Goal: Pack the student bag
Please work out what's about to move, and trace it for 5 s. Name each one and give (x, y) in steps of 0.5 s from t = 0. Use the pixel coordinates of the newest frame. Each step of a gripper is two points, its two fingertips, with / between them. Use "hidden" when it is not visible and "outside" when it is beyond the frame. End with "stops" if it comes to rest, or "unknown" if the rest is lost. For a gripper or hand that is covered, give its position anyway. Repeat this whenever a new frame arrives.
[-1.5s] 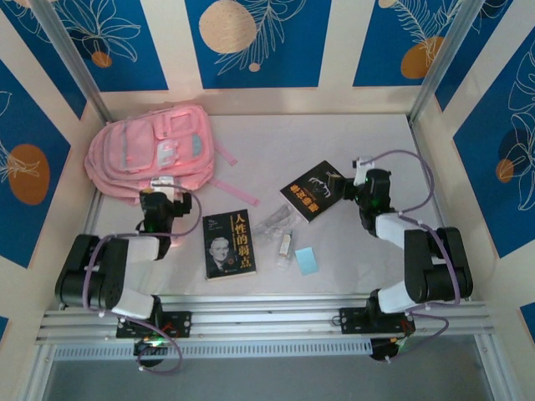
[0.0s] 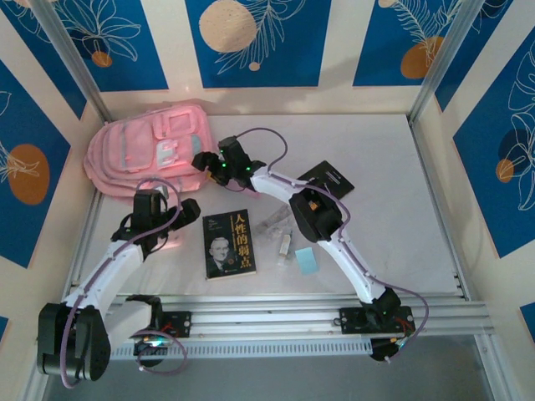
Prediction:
pink backpack: (149, 152) (163, 151) (177, 150) (196, 151) (215, 151) (225, 150) (222, 147) (222, 146) (226, 146) (234, 146) (257, 150)
robot's left gripper: (170, 219)/(194, 207) (171, 217)/(195, 205) (174, 214)/(197, 201) (180, 209)/(202, 197) (184, 204)/(206, 193) (192, 204)/(213, 195) (223, 201)/(240, 200) (234, 192)/(247, 194) (246, 186)/(251, 187) (245, 188)/(245, 188) (234, 191)/(234, 191)
robot's right gripper: (194, 164)/(208, 174) (204, 165)/(204, 166) (230, 145)/(231, 146) (279, 140)/(284, 147) (282, 152)/(295, 169) (254, 171)/(262, 186) (257, 171)/(258, 172) (256, 167)/(256, 168) (258, 165)/(259, 166) (271, 164)/(271, 165) (295, 161)/(296, 163)

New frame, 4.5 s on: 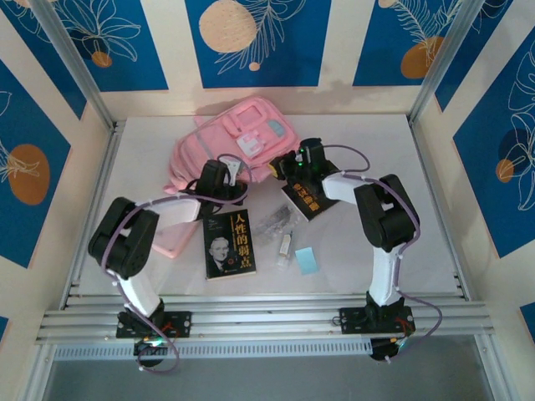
pink backpack: (234, 146) (257, 150) (260, 151) (263, 152) (265, 154) (268, 155) (271, 157) stops
robot's left gripper: (245, 188)/(246, 188) (234, 192)/(234, 192) (255, 191)/(256, 191) (254, 196)/(254, 196) (226, 194)/(226, 194) (263, 195)/(263, 195) (287, 193)/(287, 193) (273, 198)/(273, 198) (232, 196)/(233, 196) (217, 173)/(217, 173) (205, 169)/(219, 168)
robot's right gripper: (270, 164)/(270, 165) (295, 162)/(296, 163) (288, 167)/(299, 189) (271, 180)/(272, 181) (290, 171)/(291, 172) (300, 159)/(316, 177) (296, 184)/(306, 205) (289, 190)/(290, 192) (303, 187)/(305, 189) (309, 186)/(310, 188) (300, 182)/(301, 184)

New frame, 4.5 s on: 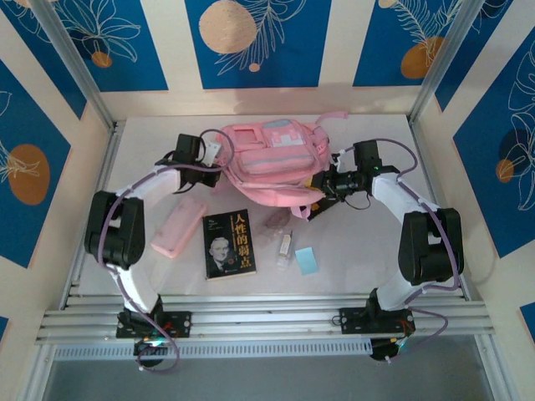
black book with portrait: (229, 244) (229, 244) (229, 244) (228, 244) (224, 244) (220, 244) (221, 240) (226, 230) (230, 219) (230, 201) (221, 171)
robot's left gripper: (217, 173)/(217, 173) (204, 170)/(219, 169) (194, 209)/(215, 205) (196, 248)/(217, 242) (198, 252)/(215, 247) (198, 252)/(213, 247) (197, 248)/(219, 240) (213, 230)/(231, 220) (223, 221)/(223, 220) (207, 185)/(208, 185) (204, 166)/(205, 165)
robot's right gripper: (309, 186)/(310, 188) (300, 182)/(301, 184) (296, 189)/(315, 201) (252, 229)/(268, 231) (241, 237)/(251, 238) (232, 236)/(238, 236) (237, 229)/(238, 229) (255, 216)/(256, 216) (258, 216)/(260, 217) (251, 198)/(271, 211) (224, 179)/(236, 200)

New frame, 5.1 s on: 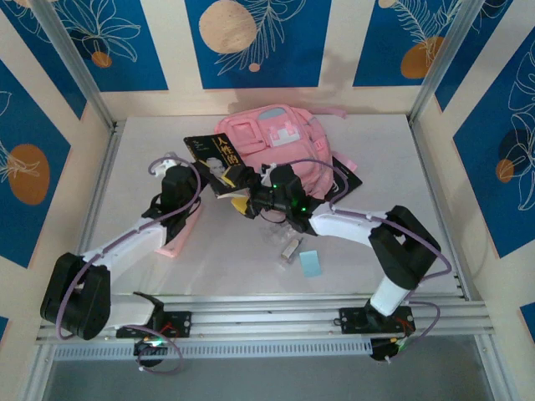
pink backpack: (273, 156) (273, 156) (273, 156) (273, 156) (273, 156) (273, 156) (273, 160) (270, 162) (265, 163) (256, 163) (242, 161)
black book with portrait: (219, 165) (215, 162) (252, 158) (315, 153) (349, 157) (354, 162) (367, 166) (329, 171) hidden hidden hidden
robot's left gripper: (203, 165)/(204, 164) (200, 164)/(200, 163) (205, 175)/(215, 162) (253, 166)/(271, 170) (267, 172)/(283, 184) (269, 180)/(277, 188) (273, 181)/(273, 181) (270, 149)/(270, 149) (268, 151)/(268, 151) (254, 152)/(254, 152) (226, 156)/(228, 156)
robot's right gripper: (224, 176)/(233, 199) (219, 175)/(222, 192) (240, 167)/(241, 170) (319, 157)/(321, 159) (356, 172)/(357, 175) (356, 175)/(358, 179) (374, 179)/(376, 182) (336, 185)/(338, 188) (273, 166)/(275, 168) (271, 164)/(279, 176) (324, 175)/(338, 188)

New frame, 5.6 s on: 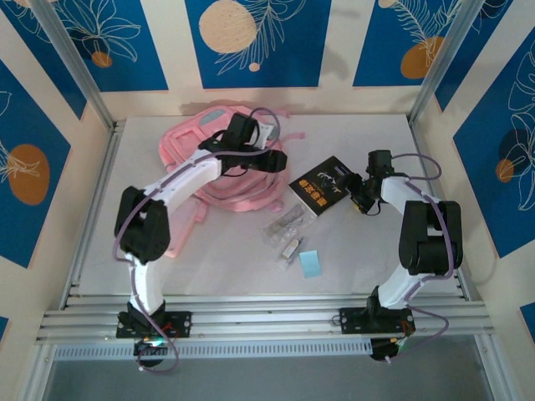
black book with orange title: (324, 186) (324, 186) (324, 184) (323, 181) (321, 178) (322, 177) (324, 178) (330, 181) (332, 183) stops
robot's left gripper: (271, 161)/(284, 163) (297, 174)/(309, 176) (301, 179)/(310, 181) (299, 180)/(308, 182) (298, 179)/(306, 182) (298, 180)/(307, 182) (294, 183)/(308, 187) (260, 184)/(278, 193) (232, 182)/(250, 191) (231, 175)/(247, 184) (234, 181)/(250, 190)
robot's right gripper: (339, 189)/(354, 203) (334, 188)/(345, 201) (329, 188)/(337, 199) (331, 182)/(337, 193) (328, 176)/(334, 186) (316, 180)/(322, 188) (325, 185)/(327, 188) (335, 189)/(337, 191) stops

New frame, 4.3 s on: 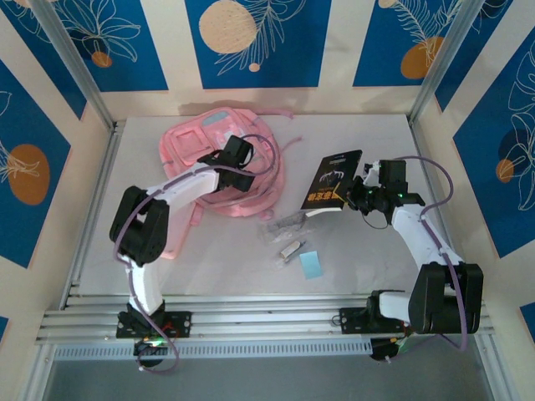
pink backpack: (222, 160) (223, 161) (224, 162) (226, 163) (233, 167) stops
black book with orange title: (332, 182) (333, 180) (334, 177) (327, 176) (290, 178) (254, 185) (258, 178) (264, 176) stops
robot's left gripper: (229, 170)/(246, 179) (233, 178)/(249, 187) (239, 182)/(248, 187) (248, 178)/(248, 178) (242, 149)/(243, 149) (243, 152)/(243, 152) (243, 153)/(243, 153) (246, 155)/(246, 155) stops
robot's right gripper: (335, 191)/(338, 193) (336, 191)/(339, 193) (337, 190)/(340, 193) (334, 186)/(336, 188) (298, 189)/(300, 190) (264, 188)/(265, 189) (272, 172)/(284, 180) (283, 192)/(294, 198) (269, 194)/(279, 205) (271, 196)/(282, 210) (274, 187)/(284, 201)

